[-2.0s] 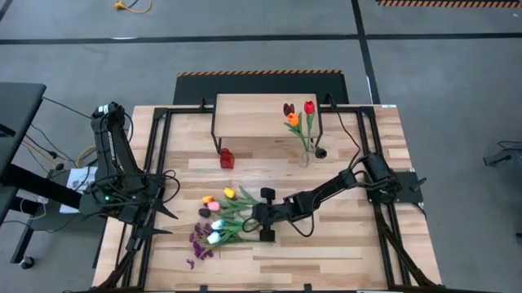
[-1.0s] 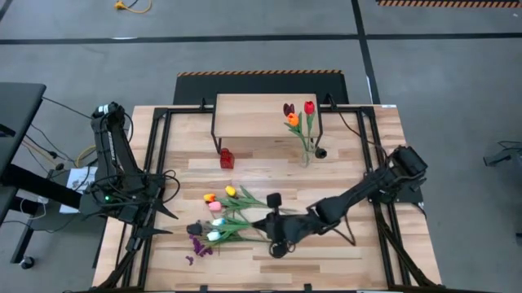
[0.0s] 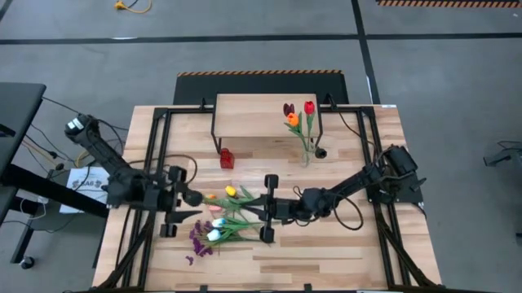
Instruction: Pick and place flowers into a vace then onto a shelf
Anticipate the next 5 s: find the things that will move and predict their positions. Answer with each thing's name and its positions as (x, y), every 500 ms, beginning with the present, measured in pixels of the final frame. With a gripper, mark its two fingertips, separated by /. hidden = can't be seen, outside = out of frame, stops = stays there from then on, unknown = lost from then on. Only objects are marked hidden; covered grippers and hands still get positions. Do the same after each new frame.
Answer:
black tulip: (226, 203) (228, 201) (228, 201) (228, 201) (229, 201) (230, 202) (231, 204) (236, 208) (236, 209) (236, 210) (256, 212)
robot's left gripper: (204, 197)/(203, 211) (221, 196)/(217, 210) (234, 201)/(230, 215) (231, 200)/(227, 212) (230, 207)/(230, 207) (233, 205)/(233, 205) (235, 206)/(235, 206) (250, 215)/(250, 215) (251, 213)/(250, 214) (252, 206)/(249, 218) (227, 206)/(221, 222)
robot's right gripper: (239, 204)/(239, 204) (238, 201)/(238, 201) (238, 202)/(238, 202) (238, 202)/(238, 202) (237, 203)/(237, 203) (237, 204)/(238, 198) (239, 213)/(240, 204) (237, 216)/(238, 207) (238, 211)/(238, 210) (239, 208)/(239, 208) (248, 207)/(248, 207)

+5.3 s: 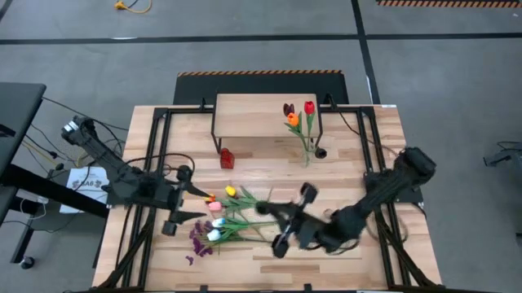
black tulip: (275, 214) (317, 136) (322, 96) (323, 108) (319, 115) (314, 122) (305, 129) stops
robot's left gripper: (210, 197)/(206, 213) (199, 193)/(194, 208) (199, 196)/(194, 211) (200, 196)/(194, 211) (200, 196)/(194, 211) (200, 196)/(194, 211) (200, 196)/(195, 211) (200, 196)/(195, 211) (198, 204)/(191, 219) (201, 209)/(194, 222) (202, 208)/(195, 222)
robot's right gripper: (262, 202)/(262, 202) (312, 123)/(312, 123) (319, 94)/(319, 94) (323, 103)/(323, 103) (318, 110)/(318, 110) (313, 118)/(316, 114) (317, 124)/(320, 120) (316, 120)/(321, 114) (311, 142)/(314, 127) (289, 198)/(289, 187) (285, 211)/(286, 200)

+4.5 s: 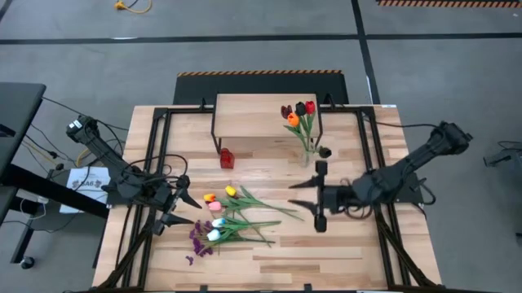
robot's left gripper: (201, 209)/(195, 222) (202, 208)/(195, 222) (204, 199)/(199, 213) (202, 203)/(196, 217) (201, 205)/(195, 219) stops
robot's right gripper: (288, 200)/(288, 189) (285, 211)/(286, 200) (292, 227)/(292, 216) (284, 239)/(284, 231) (270, 249)/(269, 241) (250, 255)/(250, 247) (249, 247)/(250, 240) (250, 248)/(250, 241) (249, 247)/(249, 242) (248, 249)/(248, 247) (243, 238)/(243, 235)

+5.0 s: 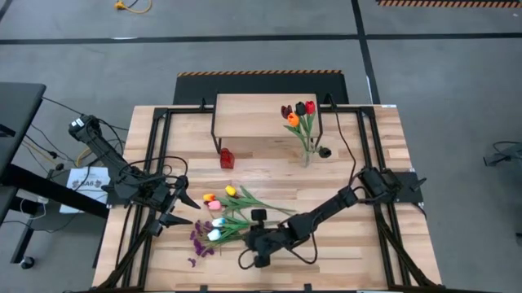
pink tulip: (245, 206) (245, 206) (245, 206) (246, 206) (244, 204) (241, 195) (228, 200) (220, 204) stops
robot's left gripper: (200, 209)/(193, 223) (200, 209)/(193, 223) (200, 209)/(193, 223) (200, 209)/(193, 223) (200, 209)/(193, 223) (202, 204)/(197, 218) (203, 210)/(197, 226) (207, 198)/(203, 215) (218, 200)/(214, 218) (226, 205)/(222, 223) (223, 209)/(221, 215)
robot's right gripper: (243, 238)/(243, 235) (242, 217)/(242, 214) (242, 206)/(243, 203) (247, 208)/(247, 208) (243, 207)/(243, 207) (253, 192)/(253, 192) (232, 197)/(232, 197) (225, 205)/(225, 205) (225, 206)/(225, 206) stops

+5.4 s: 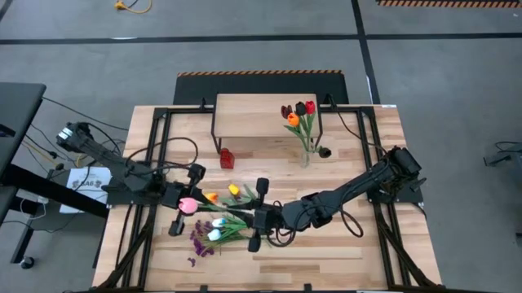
pink tulip: (220, 210) (217, 213) (217, 216) (218, 216) (218, 216) (219, 216) (222, 214) (229, 203) (266, 154) (292, 102) (309, 95)
robot's left gripper: (218, 210)/(218, 210) (211, 216)/(211, 216) (219, 217)/(219, 217) (220, 217)/(220, 217) (221, 216)/(221, 216) (227, 207)/(223, 213) (215, 196)/(207, 209) (196, 170)/(192, 181) (197, 191)/(192, 201) (199, 200)/(194, 209) (207, 188)/(203, 198)
robot's right gripper: (227, 208)/(227, 206) (224, 219)/(225, 209) (221, 216)/(221, 205) (222, 225)/(220, 214) (221, 217)/(220, 215) (221, 213)/(221, 213) (224, 211)/(224, 211) (229, 197)/(229, 197) (261, 149)/(261, 149) (288, 106)/(288, 106) (307, 95)/(307, 95)

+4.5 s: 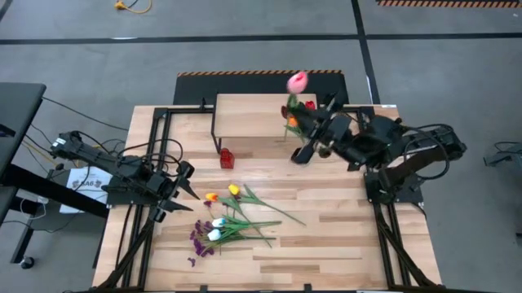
pink tulip: (292, 102) (309, 95) (323, 94) (327, 101) (323, 108) (320, 115) (316, 123) (314, 125) stops
robot's left gripper: (199, 200)/(194, 209) (207, 188)/(203, 198) (214, 192)/(210, 202) stops
robot's right gripper: (288, 106)/(288, 106) (307, 95)/(307, 95) (321, 94)/(321, 94) (323, 100)/(323, 100) (320, 108)/(320, 108) (317, 114)/(318, 113) (313, 122)/(316, 118) (320, 129)/(323, 125) (333, 130)/(337, 125) (327, 164)/(328, 159) (324, 200)/(322, 194)

